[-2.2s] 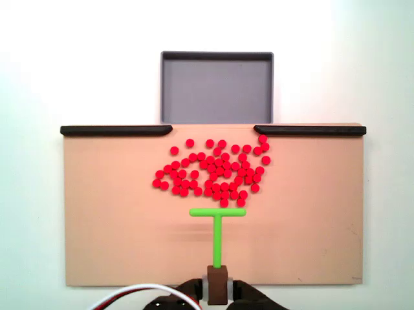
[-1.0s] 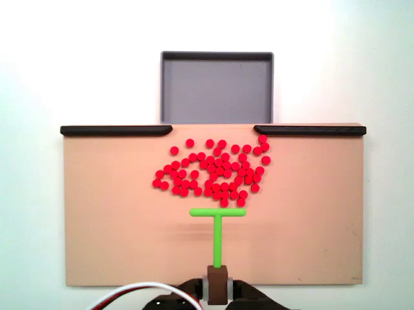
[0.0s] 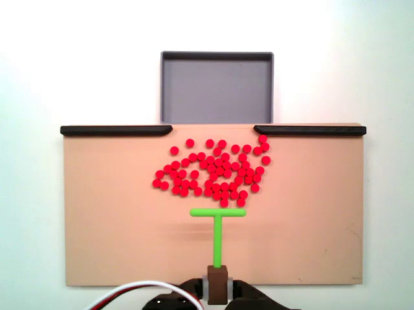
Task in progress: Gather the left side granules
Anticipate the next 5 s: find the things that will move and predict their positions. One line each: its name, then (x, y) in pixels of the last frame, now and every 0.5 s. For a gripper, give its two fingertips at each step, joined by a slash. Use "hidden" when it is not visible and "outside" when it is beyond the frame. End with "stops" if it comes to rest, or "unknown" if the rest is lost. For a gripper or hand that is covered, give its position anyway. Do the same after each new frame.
green T-shaped pusher with brown handle: (217, 252) (210, 252) (189, 254) (183, 250) (173, 247) (156, 244) (136, 236) (116, 224) (108, 220) (104, 211) (100, 208)
black robot gripper: (204, 279)/(231, 280) (196, 278)/(222, 280) (171, 278)/(197, 283) (163, 268)/(188, 279) (149, 261)/(171, 277) (130, 253)/(148, 272) (108, 242)/(122, 263) (88, 227)/(100, 249) (81, 219)/(91, 242) (75, 207)/(81, 231) (71, 204)/(77, 227)

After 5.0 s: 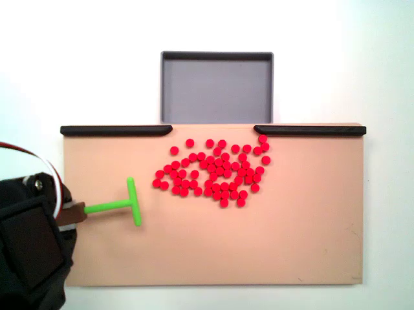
green T-shaped pusher with brown handle: (100, 208) (103, 205) (106, 201) (109, 198) (111, 192) (115, 194) (114, 189) (115, 188) (115, 188) (116, 188) (120, 187)
black robot gripper: (71, 203)/(76, 227) (74, 199)/(79, 222) (78, 194)/(81, 218) (81, 190)/(83, 214) (82, 183)/(85, 207) (86, 184)/(89, 208) (85, 179)/(87, 203) (86, 178)/(89, 202) (87, 178)/(89, 201) (87, 178)/(90, 201) (92, 177)/(94, 201)

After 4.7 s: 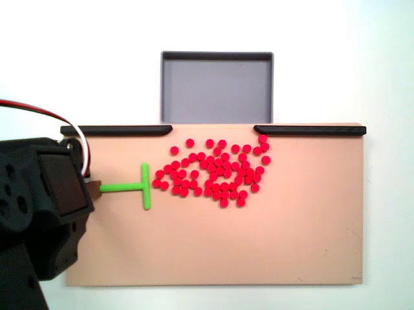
green T-shaped pusher with brown handle: (116, 188) (123, 186) (129, 185) (133, 184) (137, 182) (144, 180) (146, 180) (150, 179) (140, 181) (125, 183) (134, 206)
black robot gripper: (88, 178)/(91, 201) (95, 177)/(97, 200) (102, 175)/(104, 198) (106, 174)/(108, 197) (111, 172)/(113, 196) (118, 170)/(121, 194) (120, 170)/(123, 193) (124, 169)/(127, 192) (112, 171)/(115, 195) (96, 174)/(99, 198) (104, 208)/(116, 232)

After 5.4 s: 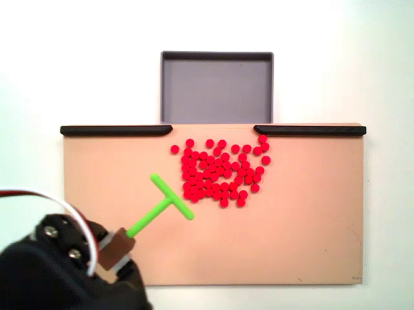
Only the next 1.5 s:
green T-shaped pusher with brown handle: (141, 225) (228, 226) (241, 220) (238, 218)
black robot gripper: (110, 235)/(129, 258) (200, 251)/(227, 267) (221, 247)/(251, 254) (222, 247)/(252, 250)

